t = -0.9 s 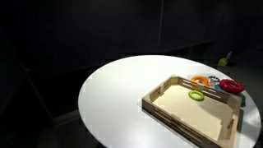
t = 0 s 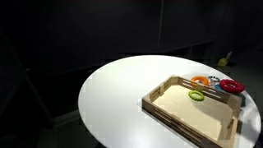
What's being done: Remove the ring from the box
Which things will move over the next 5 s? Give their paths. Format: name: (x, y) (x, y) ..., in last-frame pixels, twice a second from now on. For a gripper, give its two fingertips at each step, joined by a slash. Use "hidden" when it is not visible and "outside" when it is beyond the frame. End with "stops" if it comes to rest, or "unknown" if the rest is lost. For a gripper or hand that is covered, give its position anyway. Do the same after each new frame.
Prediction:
lime green ring: (196, 96) (196, 96) (196, 96) (196, 96) (196, 96) (196, 96) (196, 96) (196, 96) (196, 96) (192, 96) (190, 96)
gripper: outside outside/(261, 46) (253, 55)/(240, 59) (235, 70)/(223, 75) (233, 72)/(221, 77) (228, 75)/(216, 81) (213, 83)/(200, 87) (203, 91)/(191, 96) (197, 96)/(185, 101) (191, 97)/(184, 100) (188, 97)/(186, 98)

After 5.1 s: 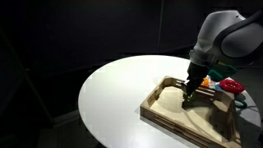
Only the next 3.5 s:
lime green ring: (189, 96) (186, 88) (195, 81) (204, 74) (211, 76) (216, 85) (215, 86) (214, 87)
gripper: (187, 97)/(185, 98) (183, 90)/(180, 90) (186, 80)/(184, 80) (200, 72)/(197, 72) (211, 77)/(208, 77) (220, 81)/(213, 82) (227, 76)/(213, 78) (235, 71)/(221, 72)

